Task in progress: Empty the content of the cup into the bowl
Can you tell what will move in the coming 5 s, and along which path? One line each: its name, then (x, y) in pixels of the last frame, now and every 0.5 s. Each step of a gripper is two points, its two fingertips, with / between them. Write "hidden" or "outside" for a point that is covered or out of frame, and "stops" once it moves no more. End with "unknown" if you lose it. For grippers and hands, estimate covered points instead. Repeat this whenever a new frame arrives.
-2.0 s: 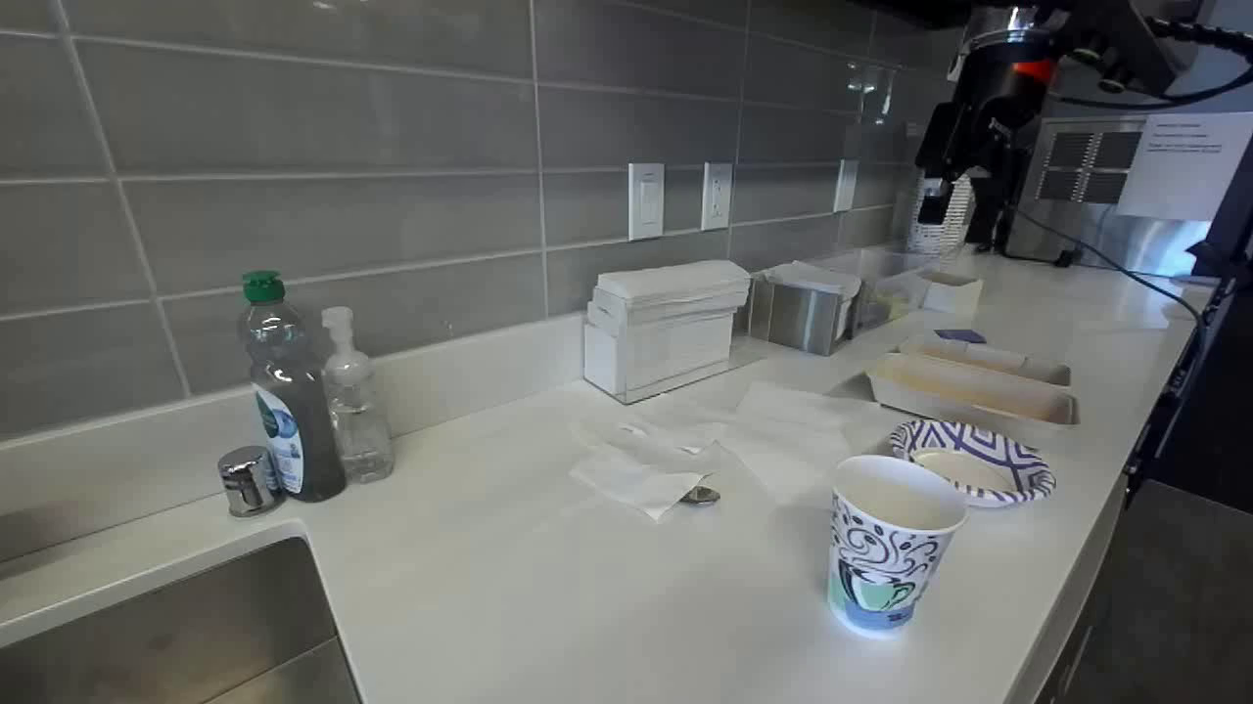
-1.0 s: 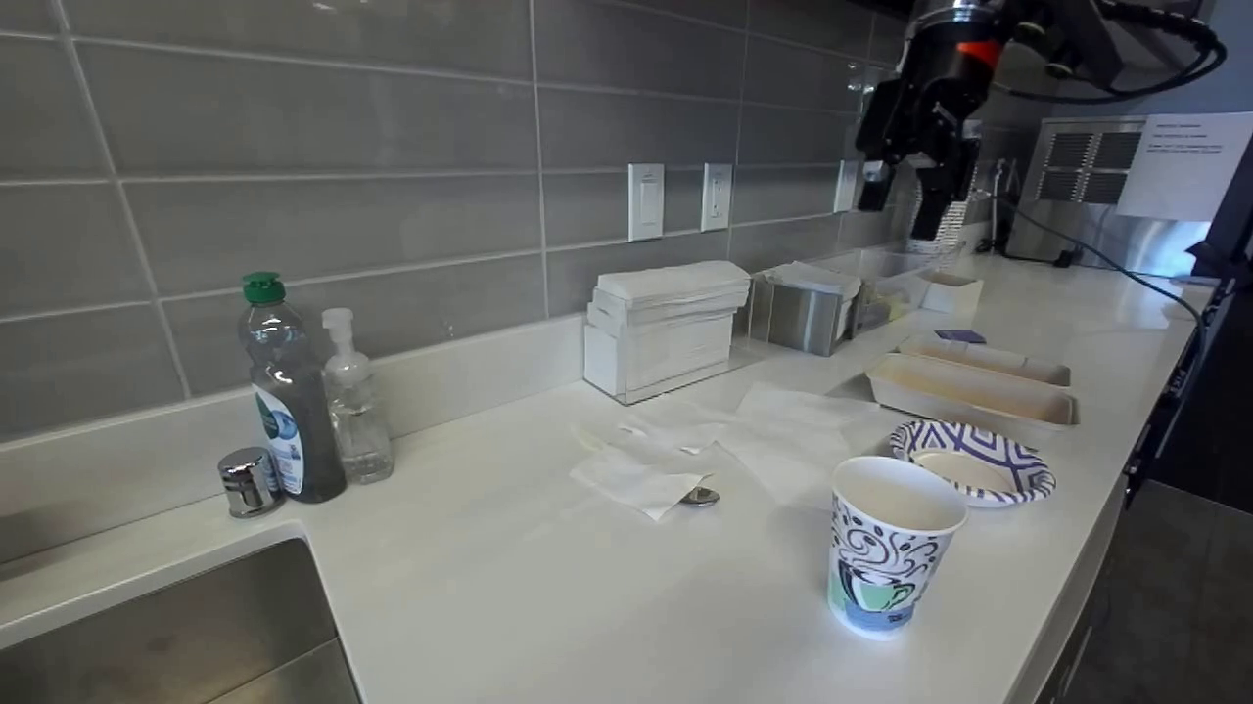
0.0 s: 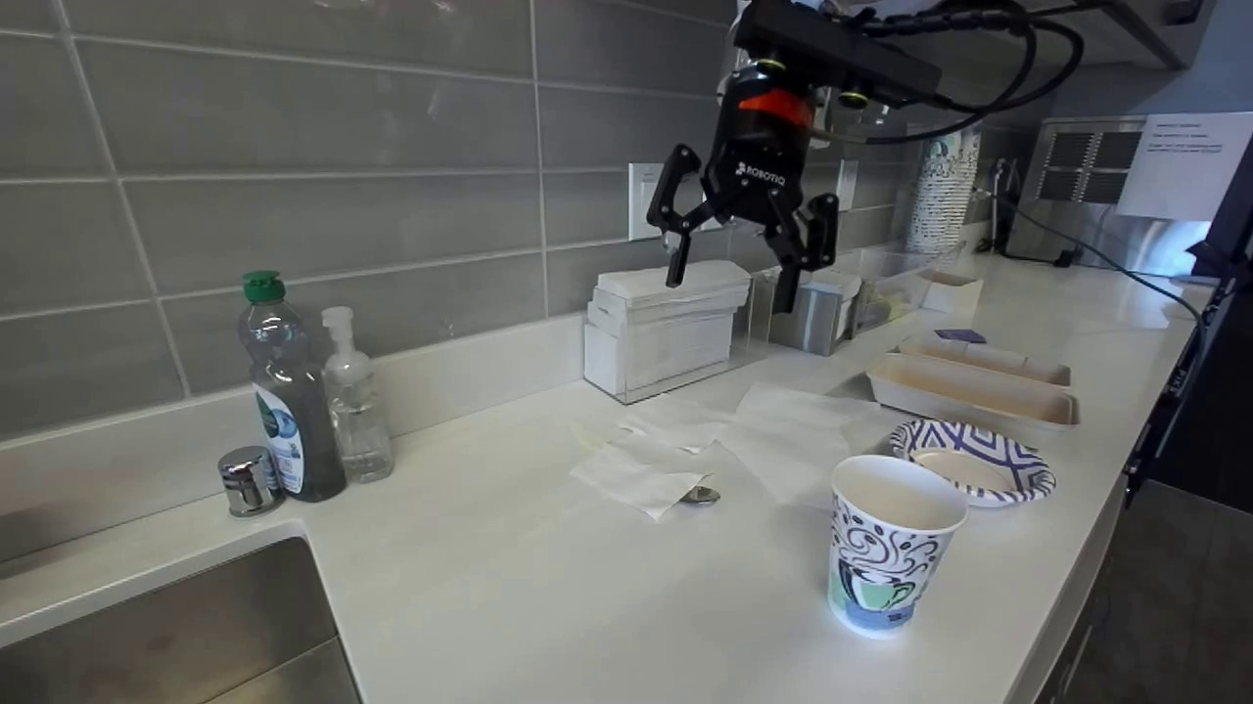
patterned paper cup: (891, 544) (891, 544) (891, 544) (891, 544) (891, 544) (888, 542) (875, 535) (862, 527) (905, 499) (932, 484) (914, 455)
gripper: (781, 316)/(682, 291) (783, 345)/(674, 326) (820, 435)/(699, 425) (857, 477)/(731, 471) (872, 484)/(747, 480) (869, 493)/(767, 494) (811, 512)/(778, 512) (790, 514)/(782, 514) (843, 482)/(833, 483) (873, 465)/(864, 467) (856, 436)/(847, 436)

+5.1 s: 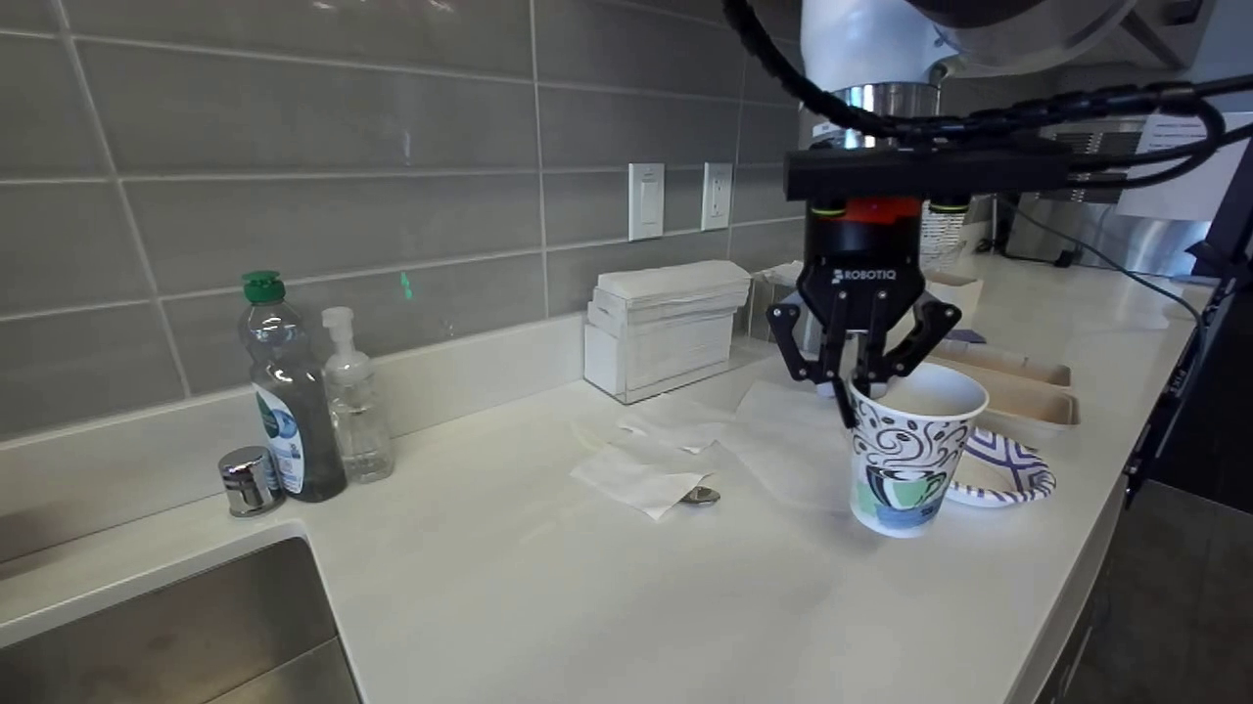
patterned paper cup: (908, 446) (948, 417) (1004, 382) (1053, 352) (1094, 325) (1087, 321) (1111, 293) (1075, 287) (1041, 307) (1036, 330) (1048, 345)
gripper: (858, 429)/(849, 428) (897, 400)/(888, 399) (936, 355)/(928, 353) (1033, 332)/(1024, 332) (1042, 307)/(1034, 306) (1037, 304)/(1030, 303) (1069, 282)/(1061, 282) (1033, 274)/(1027, 273) (997, 300)/(992, 300) (992, 322)/(988, 322) (1006, 338)/(1002, 337)

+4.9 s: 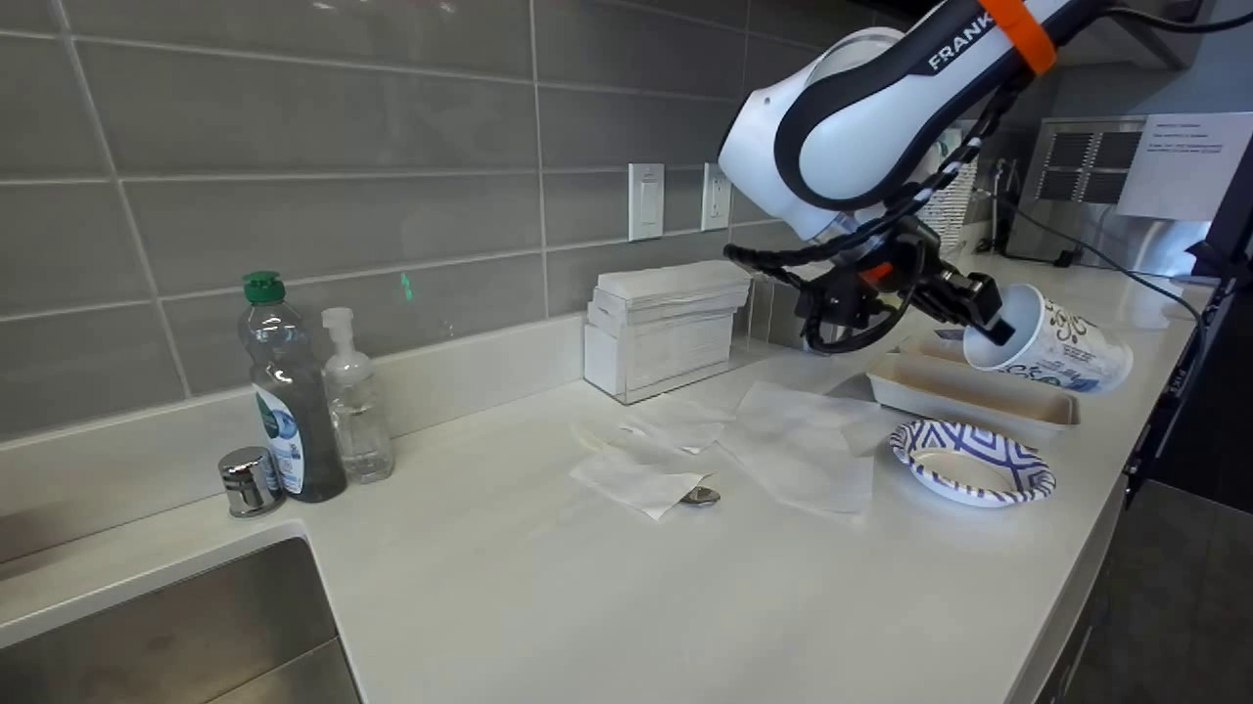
dark brown beans: hidden hidden hidden hidden hidden hidden (961, 397) (968, 446) (981, 469) stops
gripper: (1003, 334)/(999, 334) (1008, 345)/(1004, 345) (1010, 348)/(1006, 348) (993, 340)/(989, 340) (998, 339)/(995, 338) (991, 355)/(989, 355) (988, 356)/(985, 356) (989, 352)/(987, 352) (994, 351)/(992, 351) (1000, 347)/(999, 346) (993, 334)/(991, 333)

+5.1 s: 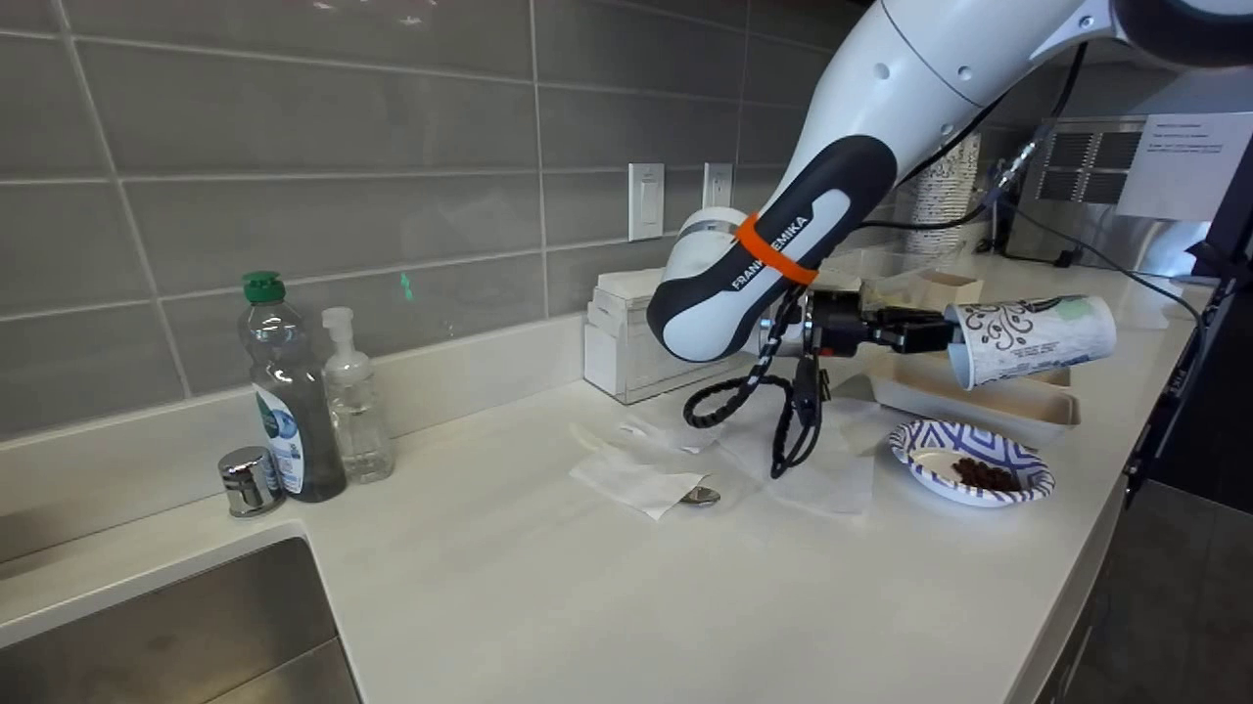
patterned paper cup: (1028, 338) (1000, 342) (995, 328) (978, 317) (957, 306) (933, 297) (908, 295) (868, 312) (831, 330) (807, 356) (791, 391)
gripper: (989, 332)/(987, 331) (955, 327)/(952, 325) (953, 310)/(949, 308) (948, 303)/(943, 300) (927, 297)/(921, 295) (896, 279)/(890, 278) (870, 297)/(864, 297) (839, 309)/(834, 310) (809, 335)/(805, 337) (787, 351)/(783, 352) (776, 384)/(773, 385)

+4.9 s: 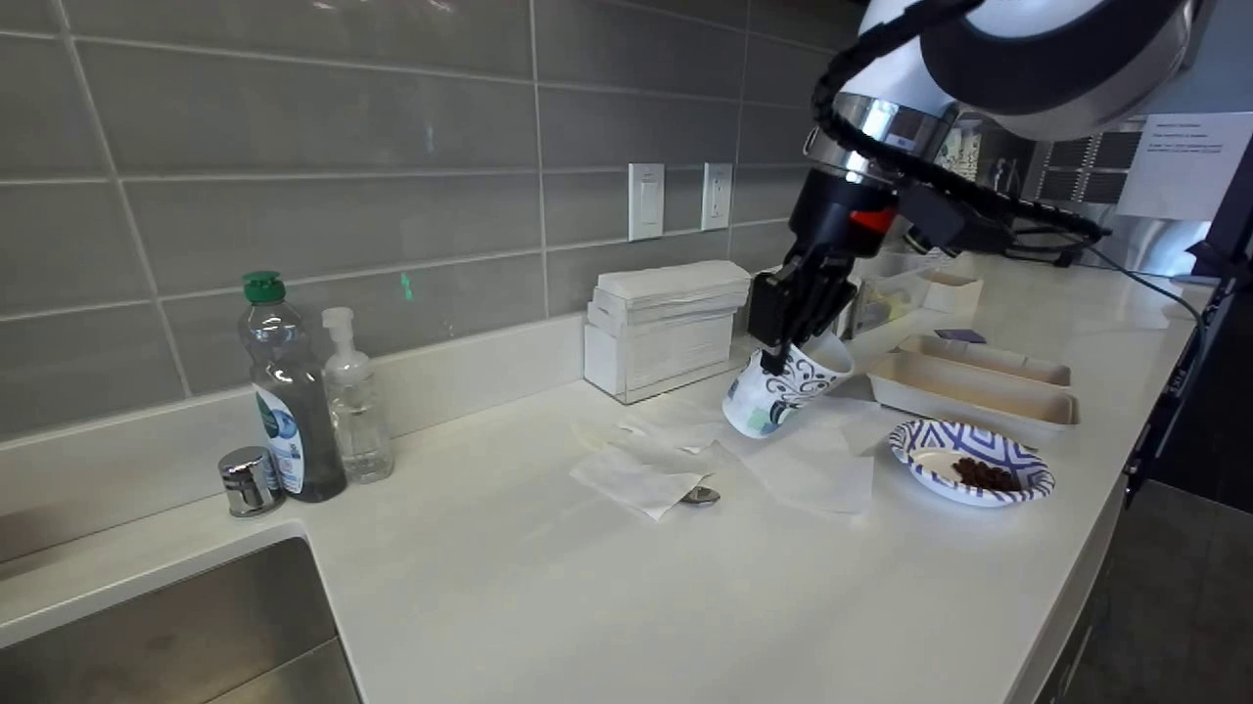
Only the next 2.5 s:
patterned paper cup: (787, 383) (802, 413) (802, 436) (786, 462) (777, 467) (775, 465)
gripper: (772, 373)/(769, 374) (791, 399)/(788, 399) (793, 422)/(790, 423) (774, 450)/(770, 451) (787, 452)/(758, 468) (796, 394)/(748, 432)

